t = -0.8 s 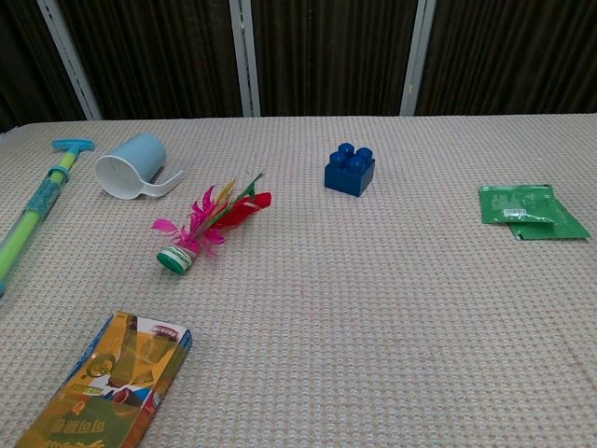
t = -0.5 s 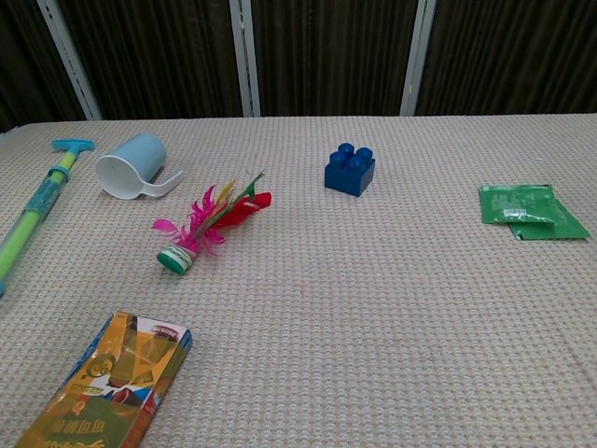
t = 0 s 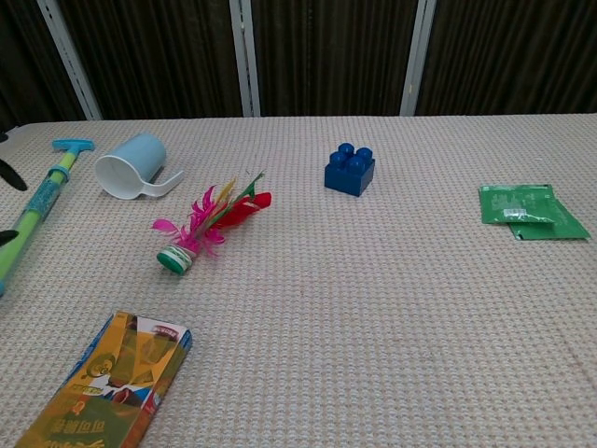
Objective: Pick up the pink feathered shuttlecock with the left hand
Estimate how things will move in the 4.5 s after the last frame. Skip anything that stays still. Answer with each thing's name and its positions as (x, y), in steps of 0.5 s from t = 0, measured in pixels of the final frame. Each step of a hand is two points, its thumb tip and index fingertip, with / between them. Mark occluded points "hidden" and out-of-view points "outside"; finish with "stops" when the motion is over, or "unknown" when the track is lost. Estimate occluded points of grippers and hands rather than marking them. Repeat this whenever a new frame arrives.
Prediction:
pink feathered shuttlecock: (206, 225) (206, 225) (206, 225) (206, 225) (206, 225) (207, 226) (206, 231) (213, 233) (203, 228) (170, 222)
left hand: (18, 233)/(26, 189) (138, 219)/(138, 182) (207, 214)/(200, 177) (216, 219)/(207, 179) (238, 226)/(229, 186) (245, 233)/(235, 195) (248, 233)/(236, 205) (256, 215)/(242, 207) (237, 193)/(219, 191) (177, 187)/(167, 174)

